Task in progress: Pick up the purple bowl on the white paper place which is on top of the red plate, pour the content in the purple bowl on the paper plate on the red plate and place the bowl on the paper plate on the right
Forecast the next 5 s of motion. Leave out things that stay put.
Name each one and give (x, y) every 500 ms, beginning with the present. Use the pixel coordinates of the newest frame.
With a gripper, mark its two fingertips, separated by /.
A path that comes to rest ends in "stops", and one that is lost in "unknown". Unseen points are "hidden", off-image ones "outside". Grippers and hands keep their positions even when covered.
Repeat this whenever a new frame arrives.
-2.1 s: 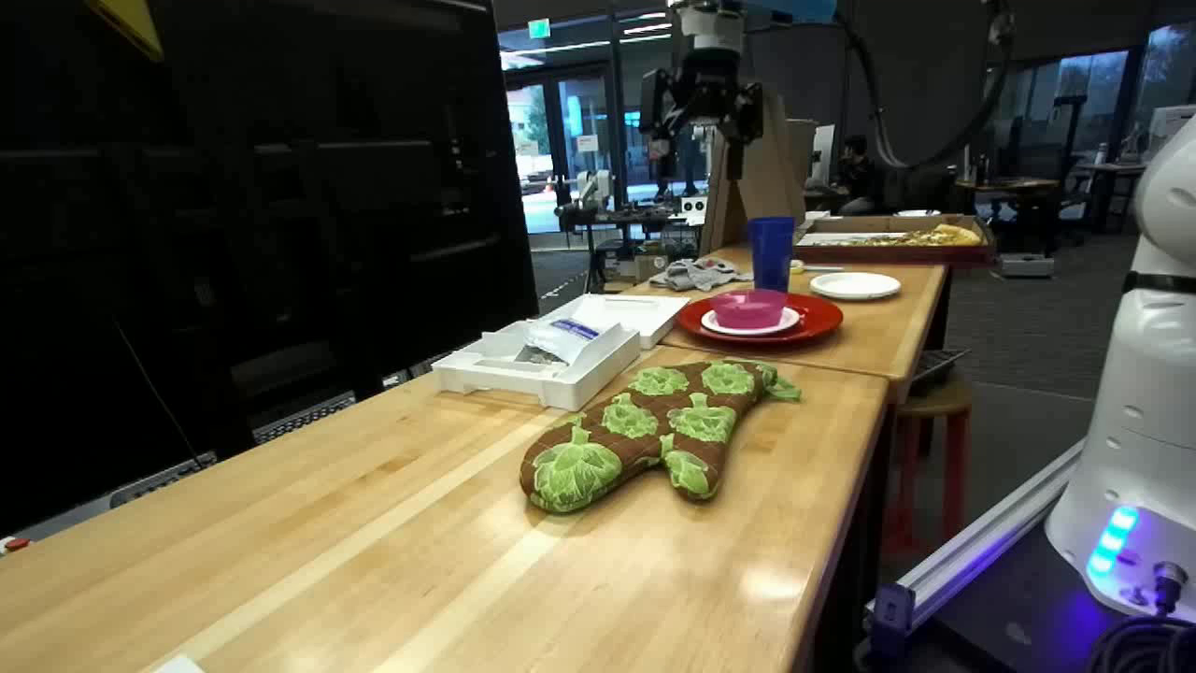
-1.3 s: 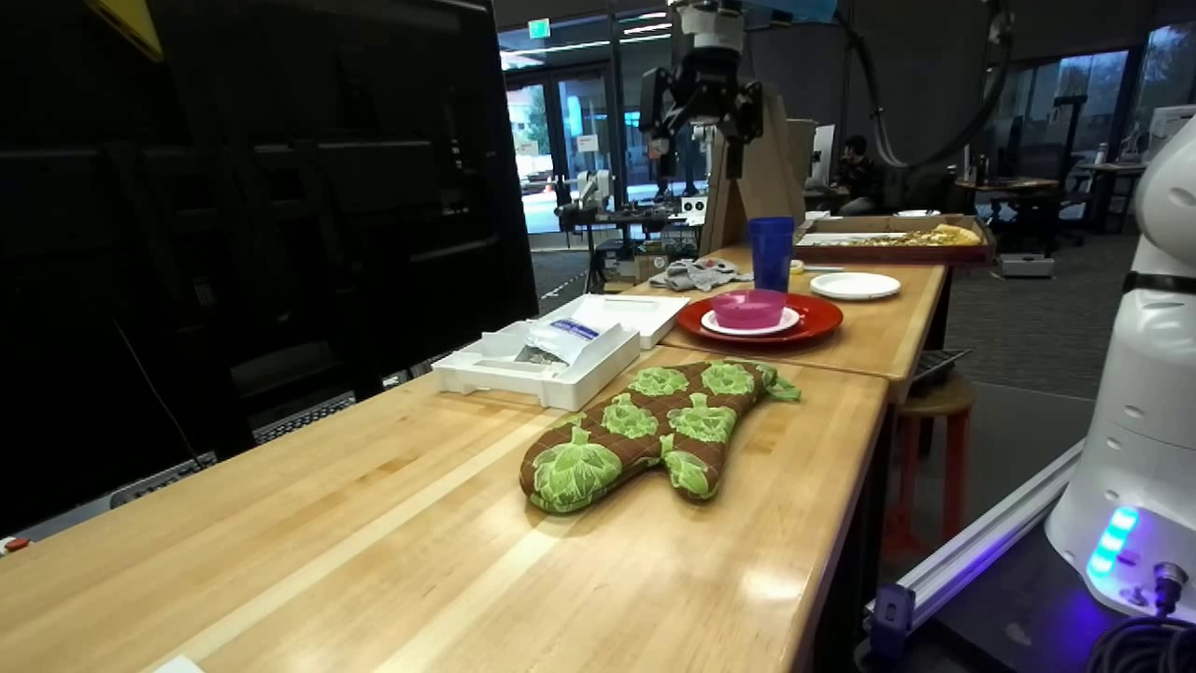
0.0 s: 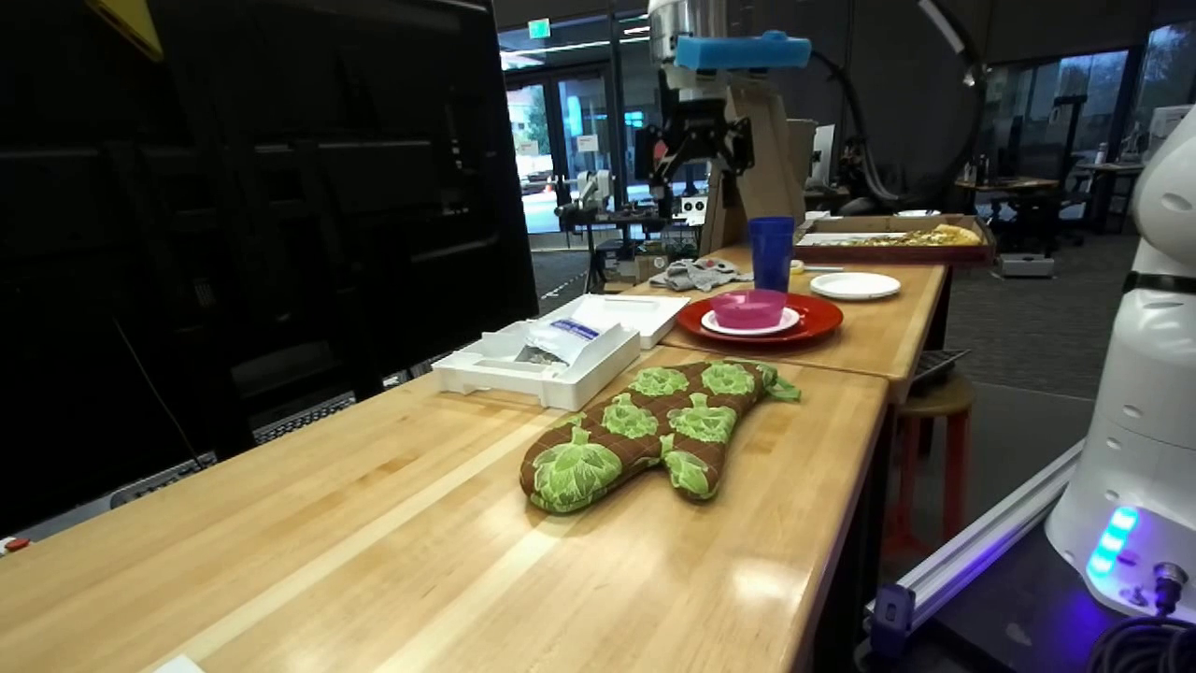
gripper: (728, 212)/(669, 221) (735, 228)/(674, 236) (760, 246)/(700, 251) (785, 269)/(724, 272) (801, 282)/(741, 283) (812, 284)/(752, 287) (812, 285)/(753, 288) (811, 264)/(760, 278) (797, 266)/(759, 279) (799, 270)/(774, 284) (799, 271)/(774, 286)

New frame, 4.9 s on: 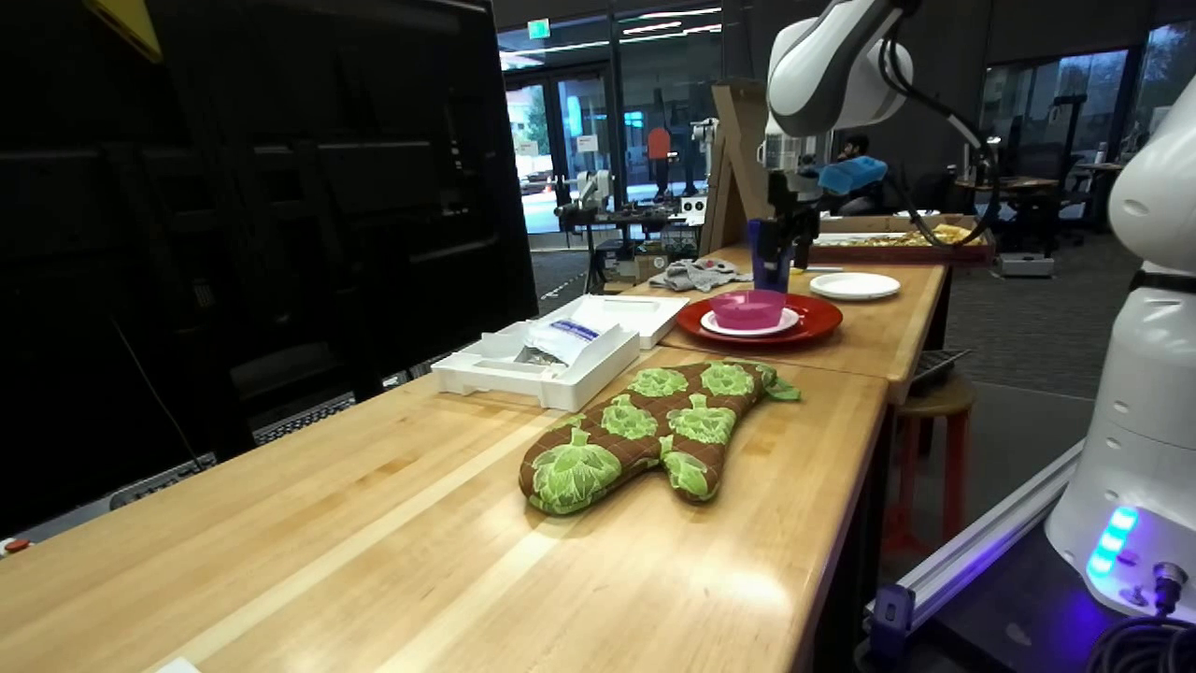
translucent purple bowl: (747, 308) (747, 308) (747, 308) (747, 308) (747, 308) (748, 308) (749, 308) (750, 305) (764, 295) (773, 288) (781, 277)
pile of small red pieces: (747, 314) (747, 314) (747, 314) (747, 314) (747, 314) (748, 314) (749, 314) (750, 308) (762, 299) (769, 297) (775, 287)
gripper: (799, 271)/(774, 286) (799, 273)/(774, 287) (792, 272)/(767, 287) (785, 280)/(760, 295) (781, 290)/(756, 305) (775, 301)/(760, 310) (767, 303)/(765, 304) (766, 299)/(765, 300) (782, 282)/(781, 283) (790, 271)/(788, 272) (796, 257)/(794, 259)

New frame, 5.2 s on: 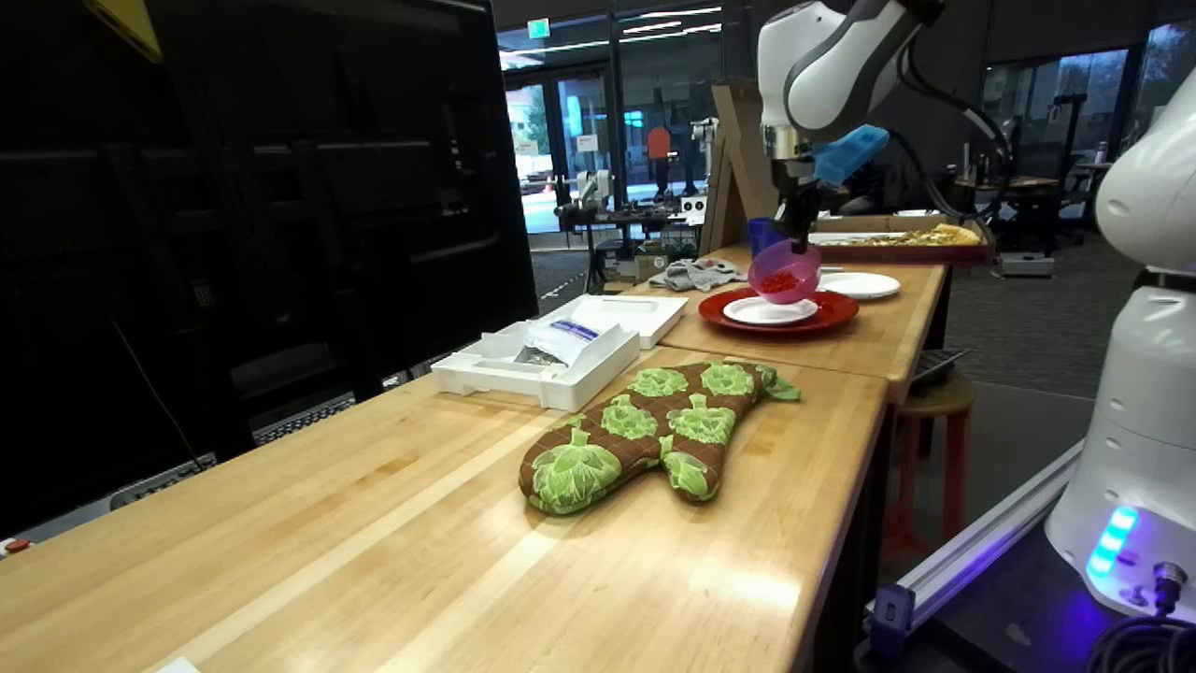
translucent purple bowl: (785, 273) (787, 262) (789, 260) (790, 264) (794, 265) (792, 250) (788, 249) (787, 253) (787, 257) (786, 249) (785, 242)
pile of small red pieces: (777, 282) (783, 274) (785, 271) (787, 279) (792, 279) (791, 265) (785, 268) (780, 281) (777, 296) (773, 304) (770, 310)
gripper: (801, 252)/(800, 254) (805, 240)/(803, 242) (806, 233)/(804, 235) (806, 240)/(804, 243) (811, 236)/(809, 239) (807, 217)/(805, 220) (797, 209)/(796, 212) (797, 219)/(796, 223) (796, 222)/(795, 225) (795, 210)/(794, 214) (790, 204)/(789, 208)

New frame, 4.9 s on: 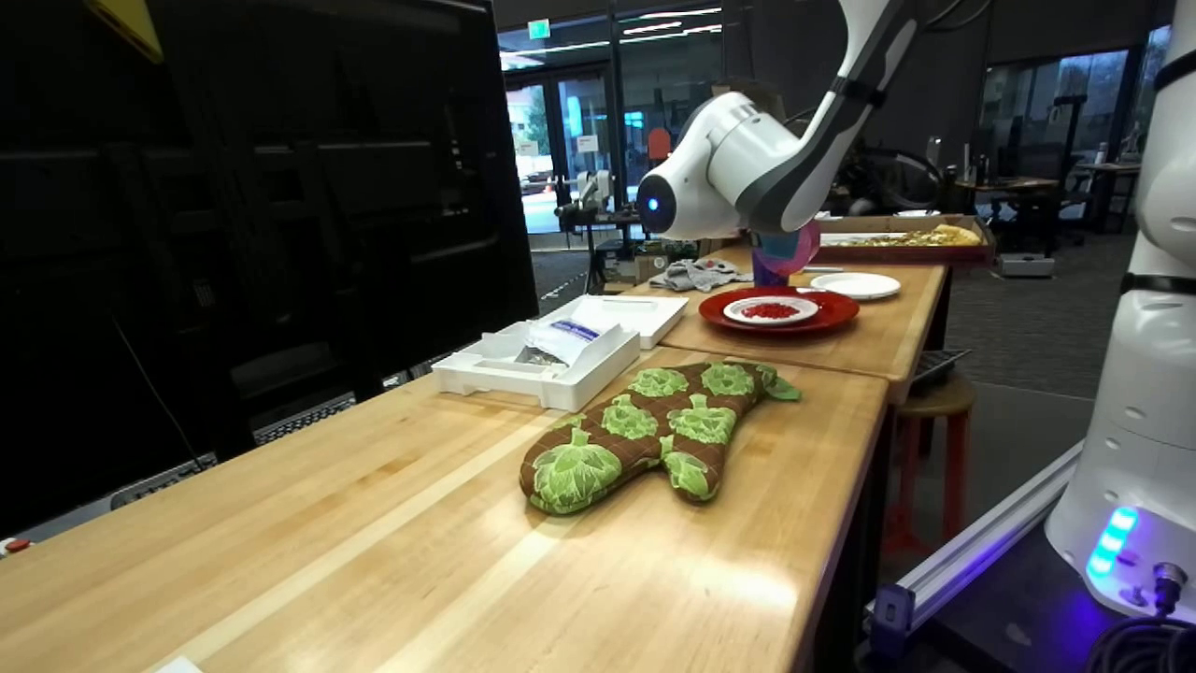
translucent purple bowl: (785, 243) (785, 235) (783, 234) (775, 227) (764, 232) (765, 239) (767, 249) (776, 254) (789, 256) (805, 256) (819, 254)
gripper: (790, 205)/(790, 209) (787, 197)/(787, 200) (785, 195)/(784, 199) (781, 186)/(780, 190) (770, 196)/(769, 199) (777, 205)/(775, 208) (779, 217)/(778, 220) (789, 236)/(787, 239) (806, 238)/(805, 240) (823, 242)/(821, 243) (843, 241)/(841, 242)

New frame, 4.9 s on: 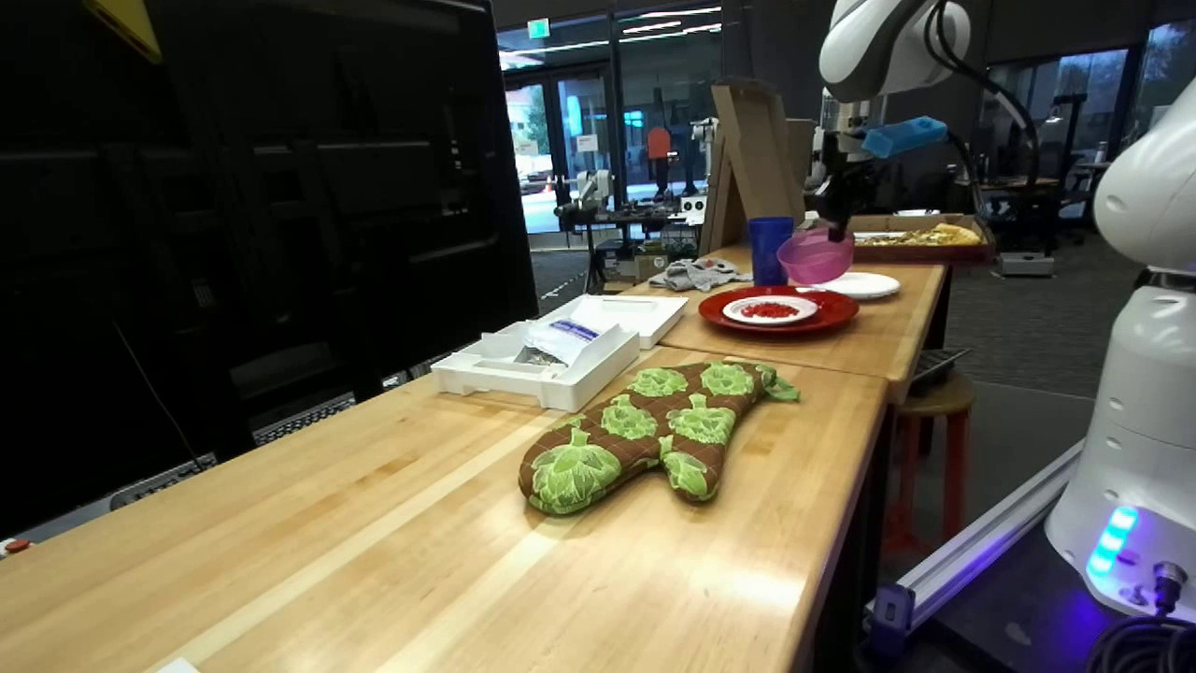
translucent purple bowl: (817, 256) (826, 248) (828, 243) (827, 243) (834, 246) (844, 253) (846, 257) (842, 261) (842, 267) (848, 272) (854, 275)
gripper: (838, 243)/(836, 244) (853, 236)/(850, 237) (857, 234)/(854, 234) (855, 235)/(852, 235) (867, 238)/(864, 238) (877, 247)/(874, 247) (878, 250)/(875, 250) (873, 256)/(870, 256) (873, 261)/(870, 261) (881, 269)/(878, 269) (887, 274)/(879, 273)

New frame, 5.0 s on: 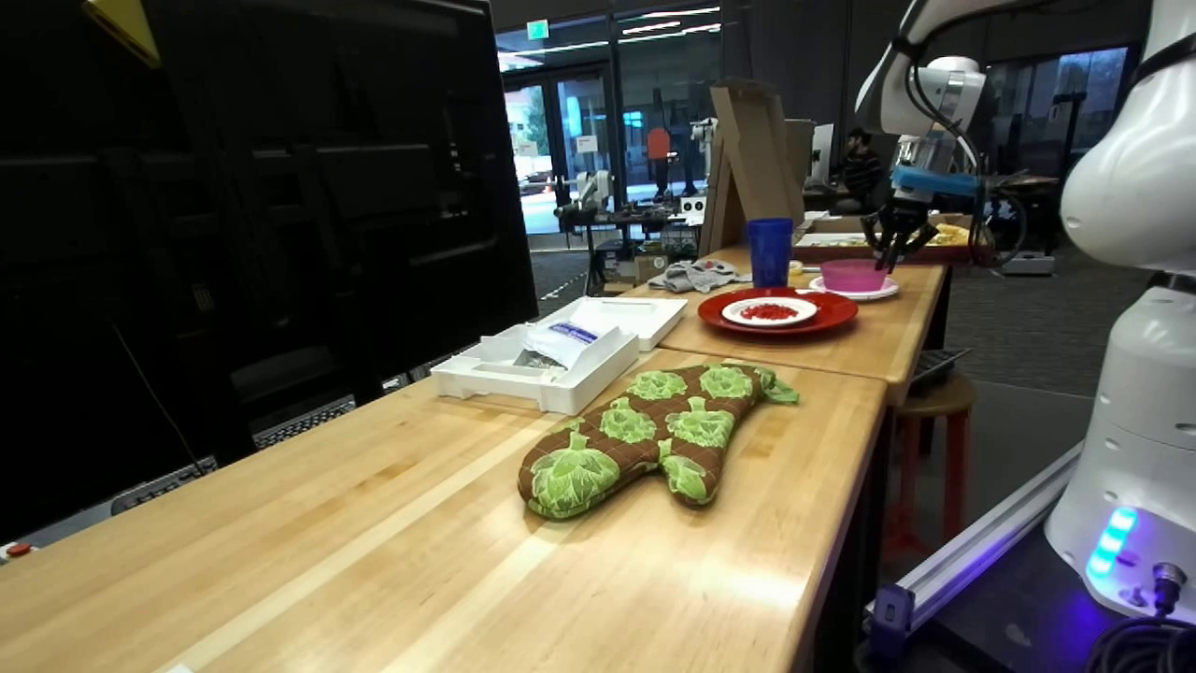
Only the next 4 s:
gripper: (887, 274)/(879, 273) (893, 268)/(860, 262) (904, 236)/(858, 230) (891, 200)/(848, 201) (863, 180)/(826, 189) (831, 190)/(800, 205) (800, 201)/(772, 219) (792, 208)/(765, 226) (792, 209)/(765, 227)

